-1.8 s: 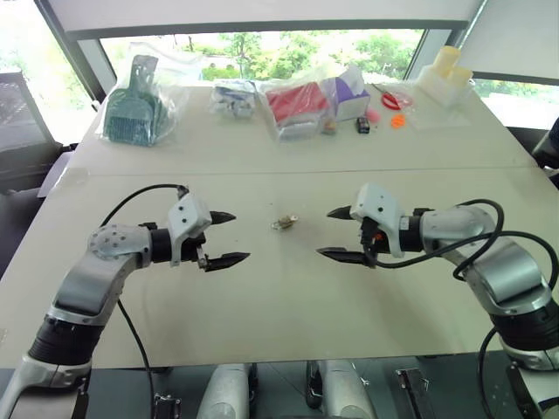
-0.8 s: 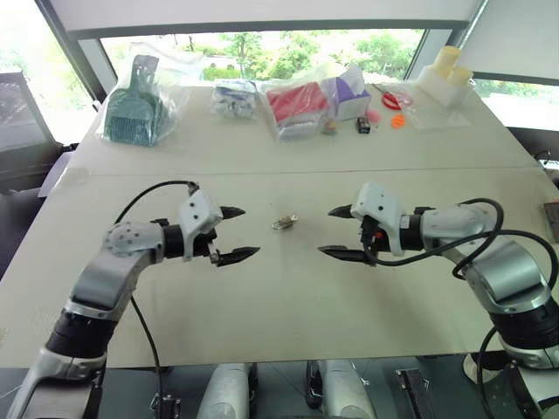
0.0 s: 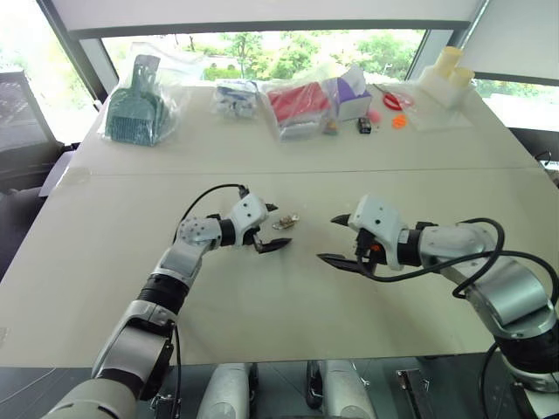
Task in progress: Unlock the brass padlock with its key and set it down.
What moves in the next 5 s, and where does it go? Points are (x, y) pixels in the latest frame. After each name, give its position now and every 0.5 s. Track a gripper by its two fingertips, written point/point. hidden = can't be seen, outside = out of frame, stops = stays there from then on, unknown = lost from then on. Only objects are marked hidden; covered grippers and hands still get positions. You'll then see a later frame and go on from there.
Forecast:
brass padlock: (283, 223) (280, 221) (280, 223) (280, 226) (280, 226) (280, 225) (280, 227) (279, 227) (278, 216) (278, 211) (280, 210)
small silver key: (293, 218) (291, 219) (290, 226) (291, 231) (292, 229) (293, 228) (293, 229) (292, 228) (292, 219) (292, 214) (293, 213)
left gripper: (279, 208)/(293, 239) (285, 214)/(290, 222) (282, 218)/(286, 231) (276, 216)/(283, 244) (281, 218)/(284, 244) (286, 218)/(286, 244) (286, 223)/(286, 234) (284, 223)/(284, 234) (284, 211)/(283, 224) (284, 206)/(283, 219) (286, 206)/(285, 219)
right gripper: (330, 221)/(316, 255) (331, 219)/(316, 253) (328, 216)/(313, 250) (323, 213)/(309, 248) (326, 215)/(312, 250) (331, 217)/(315, 252) (333, 217)/(316, 251) (326, 207)/(310, 243) (301, 192)/(293, 230) (290, 200)/(289, 219) (291, 210)/(292, 215)

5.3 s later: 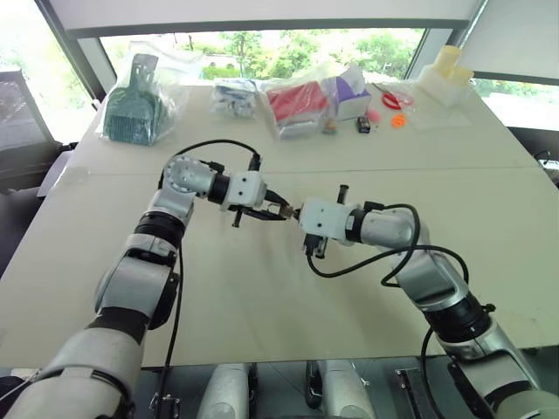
brass padlock: (281, 209) (283, 206) (283, 203) (284, 200) (285, 200) (286, 203) (292, 201) (286, 204) (280, 201) stops
small silver key: (295, 213) (297, 209) (297, 205) (298, 201) (299, 201) (300, 205) (307, 201) (301, 205) (294, 203) hidden hidden
left gripper: (289, 205)/(286, 218) (291, 201)/(287, 215) (291, 197)/(289, 211) (292, 193)/(291, 208) (293, 193)/(292, 208) (294, 197)/(292, 212) (298, 196)/(298, 210) (292, 198)/(291, 212) (289, 191)/(289, 209) (285, 174)/(285, 206) (265, 171)/(266, 178)
right gripper: (293, 211)/(293, 216) (296, 207)/(294, 212) (296, 203)/(294, 208) (295, 198)/(295, 203) (296, 197)/(296, 202) (294, 200)/(294, 210) (285, 186)/(286, 219) (284, 183)/(288, 212) (286, 197)/(288, 204) stops

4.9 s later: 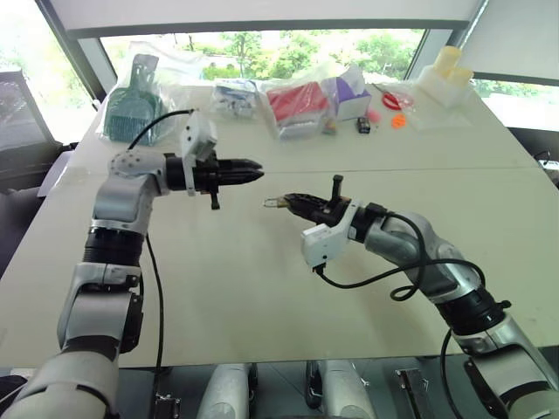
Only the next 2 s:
brass padlock: (277, 203) (278, 203) (278, 201) (279, 201) (283, 212)
left gripper: (263, 167)/(265, 174) (274, 198)/(275, 202) (268, 197)/(269, 200) (268, 183)/(269, 187) (252, 189)/(252, 191)
right gripper: (283, 197)/(286, 205) (283, 197)/(286, 205) (284, 196)/(286, 204) (284, 197)/(286, 206) (289, 209)/(291, 217)

